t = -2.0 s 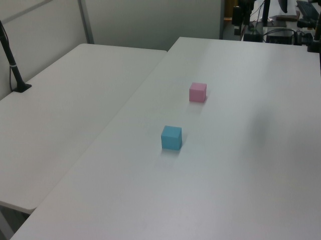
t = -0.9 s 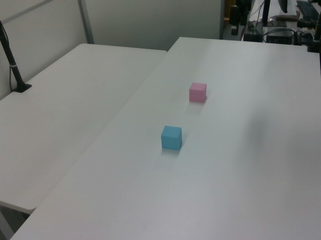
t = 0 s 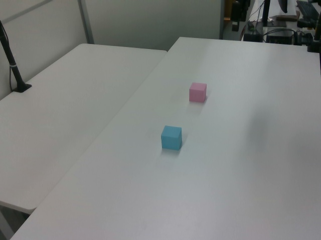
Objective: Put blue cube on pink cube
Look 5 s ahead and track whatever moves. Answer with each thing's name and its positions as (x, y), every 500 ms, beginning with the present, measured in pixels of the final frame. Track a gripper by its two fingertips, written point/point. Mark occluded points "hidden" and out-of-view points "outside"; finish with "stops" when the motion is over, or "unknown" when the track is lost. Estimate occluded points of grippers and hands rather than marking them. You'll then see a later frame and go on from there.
gripper: (242, 22)/(235, 31) (242, 22)/(234, 32) (242, 23)/(233, 32) (242, 23)/(233, 32) (242, 25)/(233, 34) (234, 35)/(227, 44) (206, 66)/(197, 76) (196, 88)/(186, 99) (191, 102)/(179, 115) (183, 115)/(171, 129) (182, 122)/(171, 137)

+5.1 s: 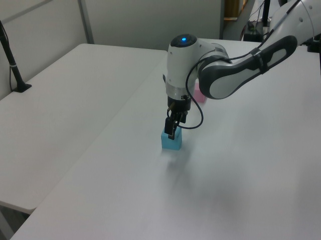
blue cube: (172, 137) (172, 137) (171, 138) (169, 132) (173, 108) (188, 77) (198, 60) (198, 57) (196, 58) (196, 64) (197, 73)
gripper: (182, 124)/(172, 139) (182, 128)/(171, 144) (178, 133)/(172, 143) (175, 129)/(169, 138) (179, 106)/(172, 114) (195, 71)/(190, 80) (205, 55)/(202, 63) (205, 53)/(201, 59) (202, 54)/(197, 60) (202, 60)/(198, 67) (203, 69)/(199, 76)

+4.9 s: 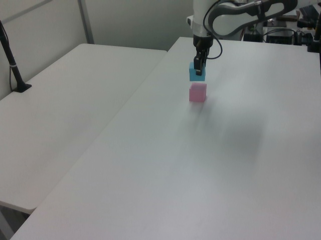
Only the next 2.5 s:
blue cube: (197, 71) (198, 78) (198, 81) stops
gripper: (203, 67)/(199, 75) (204, 73)/(200, 81) (204, 71)/(198, 83) (206, 62)/(199, 74) (229, 29)/(218, 37) (249, 18)/(238, 25)

